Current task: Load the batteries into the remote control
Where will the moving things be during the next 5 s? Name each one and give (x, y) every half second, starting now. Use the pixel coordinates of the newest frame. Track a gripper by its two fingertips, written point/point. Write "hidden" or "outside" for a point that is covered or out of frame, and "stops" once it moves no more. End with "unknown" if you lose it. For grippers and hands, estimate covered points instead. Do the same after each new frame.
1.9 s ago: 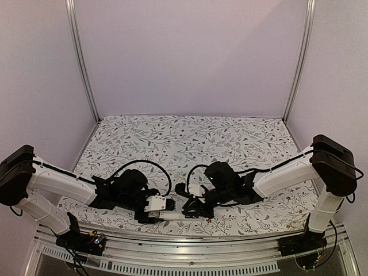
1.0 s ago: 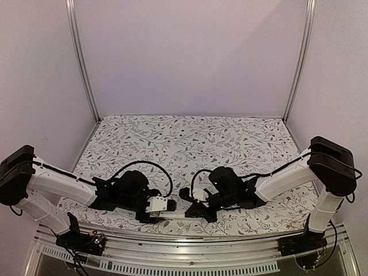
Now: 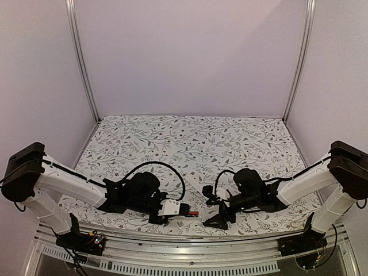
robot's left gripper: (181, 214)/(181, 215) (184, 215)/(184, 215) (186, 216)/(186, 216) (191, 217)/(191, 217) (188, 210)/(188, 212) (165, 199)/(165, 219) (165, 203)/(165, 217) (165, 206)/(165, 216) stops
robot's right gripper: (204, 223)/(207, 203) (201, 222)/(202, 208) (200, 219)/(200, 211) (200, 218)/(200, 212) (200, 221)/(201, 210) (188, 207)/(190, 192) (189, 212)/(190, 204) stops

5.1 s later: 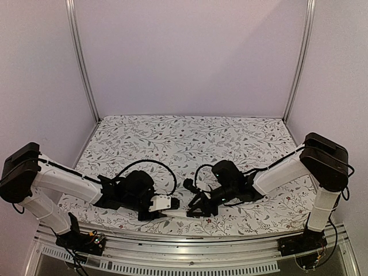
white battery cover: (199, 187) (199, 187) (199, 187) (199, 187) (199, 187) (198, 187) (191, 197) (184, 208) stops
robot's left gripper: (165, 207)/(165, 216) (165, 207)/(165, 216) (165, 207)/(165, 216) (166, 202)/(166, 218) (165, 189)/(167, 208) (161, 184)/(165, 203) (161, 179)/(165, 197) (163, 176)/(166, 191) (177, 200)/(174, 220) (178, 210)/(177, 219) (173, 208)/(173, 215)
robot's right gripper: (188, 213)/(190, 206) (189, 214)/(190, 208) (187, 207)/(189, 195) (193, 171)/(204, 163) (195, 189)/(205, 182) (197, 187)/(203, 183) (200, 187)/(204, 184) (198, 190)/(204, 185) (209, 205)/(214, 195) (207, 202)/(212, 192) (207, 202)/(212, 192)

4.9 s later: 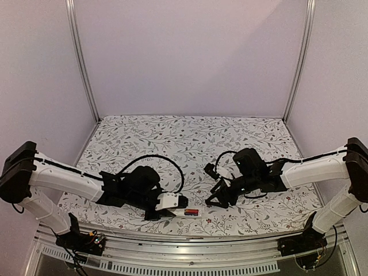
white remote control: (181, 212) (171, 201) (161, 189) stops
red battery: (191, 211) (180, 198) (169, 184) (167, 182) (167, 182) (167, 182) hidden hidden hidden (167, 182) (167, 182)
black battery: (191, 214) (181, 200) (170, 187) (168, 185) (168, 185) (168, 185) hidden hidden hidden (168, 185) (168, 185)
robot's left gripper: (175, 209)/(175, 215) (158, 187)/(160, 193) (153, 183)/(157, 193) (164, 191)/(166, 203) (175, 213)/(174, 218) (178, 211)/(178, 215) (180, 208)/(180, 211) (183, 210)/(183, 210) (179, 213)/(179, 213) (178, 214)/(178, 214) (155, 190)/(159, 201)
robot's right gripper: (207, 202)/(212, 192) (203, 203)/(208, 191) (191, 214)/(194, 199) (190, 207)/(194, 193) (197, 201)/(201, 192) (193, 200)/(196, 195) (191, 204)/(194, 201) (191, 205)/(194, 202) (193, 208)/(196, 203) (198, 217)/(200, 206) (186, 221)/(188, 207)

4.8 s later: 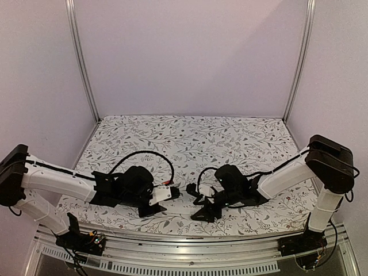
white battery cover: (180, 211) (177, 214) (177, 228) (177, 231) (177, 232) (177, 232) (177, 232) (177, 232) (177, 232) (174, 232) hidden
robot's left gripper: (163, 199)/(165, 210) (149, 185)/(154, 196) (148, 181)/(153, 192) (148, 181)/(153, 192) (148, 181)/(154, 192) (149, 181)/(154, 192) (149, 181)/(154, 192) (148, 180)/(154, 191) (145, 177)/(151, 188) stops
robot's right gripper: (192, 218)/(194, 204) (178, 223)/(179, 211) (178, 238)/(176, 226) (178, 236)/(176, 223) (173, 234)/(172, 226) (172, 234)/(171, 227) (173, 233)/(172, 228) (173, 239)/(171, 224) (170, 240)/(167, 218) (165, 234)/(164, 217) (165, 233)/(165, 225)

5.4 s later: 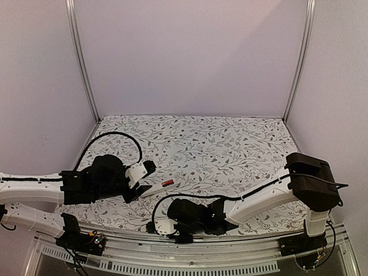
white battery cover: hidden hidden (171, 182) (172, 188) (172, 187) (172, 184) (172, 181) (168, 171) (161, 154) stops
robot's left gripper: (144, 175)/(151, 186) (144, 174)/(151, 186) (151, 168)/(157, 181) (167, 176)/(170, 185) (169, 181)/(170, 187) (160, 178)/(163, 191) (168, 178)/(170, 186) (172, 180)/(172, 180) (152, 155)/(152, 155) (144, 158)/(144, 158) (145, 157)/(145, 157)
robot's right gripper: (167, 234)/(166, 229) (166, 232)/(166, 232) (172, 194)/(172, 193) (174, 193)/(174, 193) (174, 192)/(174, 192) (175, 186)/(175, 185) (174, 186)/(174, 186) (175, 190)/(175, 176) (179, 165)/(184, 137) (165, 158)/(164, 138) (164, 162)/(162, 149)

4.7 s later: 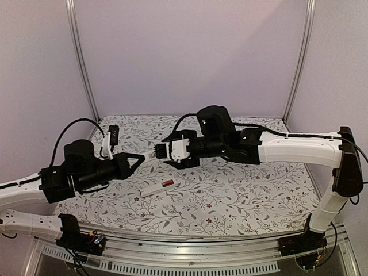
white remote control: (159, 187) (159, 187) (159, 187) (159, 187) (159, 187) (159, 187) (160, 188) (174, 200) (184, 207) stops
white battery cover: (158, 152) (159, 152) hidden hidden (215, 137) (215, 135) (215, 136) (215, 134) (217, 135) (198, 157) (181, 200)
red battery: (167, 182) (167, 182) (167, 182) (167, 182) (167, 182) (167, 182) (168, 183) (184, 197) (195, 205) stops
black battery: (168, 185) (168, 185) (168, 185) (168, 185) (168, 185) (168, 185) (169, 185) (185, 200) (195, 208) stops
robot's left gripper: (143, 157)/(143, 157) (144, 156)/(144, 156) (141, 158)/(151, 157) (146, 156)/(164, 165) (147, 171)/(161, 185) (152, 183)/(162, 197) (155, 187)/(160, 195) (168, 200)/(169, 206) (187, 204)/(187, 220) (168, 170)/(175, 190) (131, 175)/(143, 177)
robot's right gripper: (164, 162)/(162, 143) (164, 160)/(162, 149) (165, 159)/(164, 151) (199, 149)/(201, 142) (217, 146)/(220, 140) (217, 143)/(220, 137) (216, 145)/(220, 138) (217, 143)/(220, 137) (219, 144)/(222, 138) (205, 161)/(207, 155) (187, 205)/(187, 199)

